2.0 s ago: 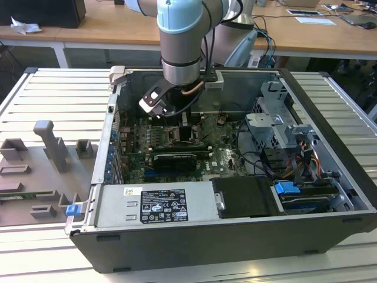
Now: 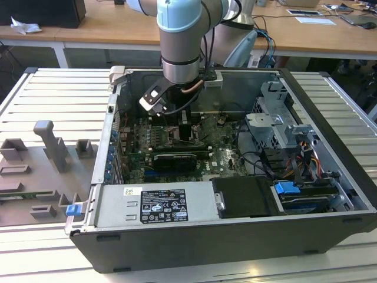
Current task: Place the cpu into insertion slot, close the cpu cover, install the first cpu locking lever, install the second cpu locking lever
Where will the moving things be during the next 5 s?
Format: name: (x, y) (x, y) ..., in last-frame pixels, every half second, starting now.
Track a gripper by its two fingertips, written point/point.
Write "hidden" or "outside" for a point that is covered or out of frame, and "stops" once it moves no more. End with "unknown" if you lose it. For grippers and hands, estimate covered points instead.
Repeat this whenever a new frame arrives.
gripper: (185, 143)/(183, 129) (185, 144)/(183, 130) (185, 145)/(183, 131) (185, 143)/(184, 129) (185, 140)/(184, 132) (184, 135)/(184, 135) (184, 134)/(184, 134) (184, 133)/(184, 133) stops

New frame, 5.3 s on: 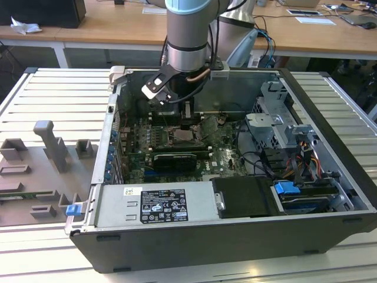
gripper: (186, 131)/(186, 130) (187, 130)/(187, 130) (187, 129)/(187, 129) (189, 129)/(189, 128) (190, 125)/(190, 125) (195, 123)/(195, 123) (196, 118)/(196, 118) (204, 118)/(204, 117) (209, 117)/(209, 117) (212, 119)/(212, 119) (214, 119)/(214, 119)

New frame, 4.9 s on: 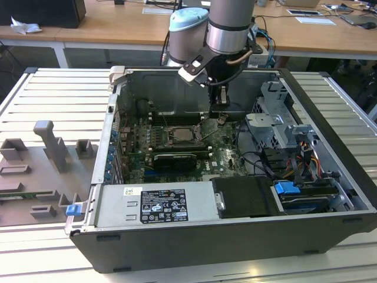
gripper: (214, 119)/(214, 119) (217, 119)/(217, 119) (220, 119)/(220, 119) (223, 121)/(223, 120) (224, 124)/(224, 124) (222, 125)/(222, 124) (221, 125)/(220, 124) (219, 125)/(219, 124) stops

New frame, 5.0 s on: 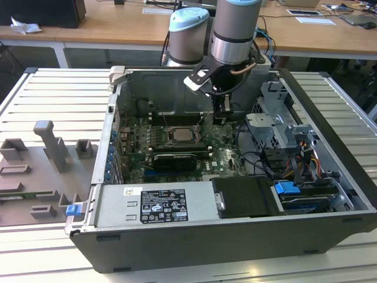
metal CPU socket cover: (204, 126) (203, 125) (202, 125) (201, 125) (200, 125) (196, 126) (192, 129) (188, 132) (184, 134) stops
gripper: (217, 125)/(217, 125) (216, 125)/(216, 125) (214, 125)/(214, 125) (213, 125)/(213, 125) (212, 125)/(212, 125) (210, 125)/(210, 125) (206, 125)/(206, 125) (201, 125)/(201, 125) (194, 127)/(194, 127) (193, 128)/(193, 128) (190, 130)/(190, 130)

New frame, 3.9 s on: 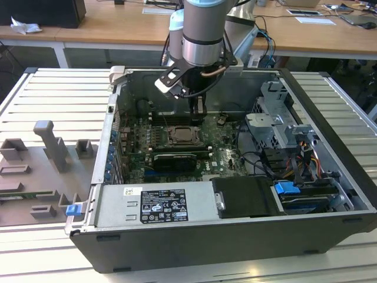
gripper: (195, 127)/(195, 127) (193, 128)/(193, 128) (191, 130)/(191, 129) (189, 130)/(189, 130) (188, 130)/(188, 130) (187, 130)/(187, 130) (187, 130)/(187, 130) (187, 128)/(187, 128) (188, 123)/(188, 122) (188, 119)/(188, 119) (188, 119)/(188, 119)

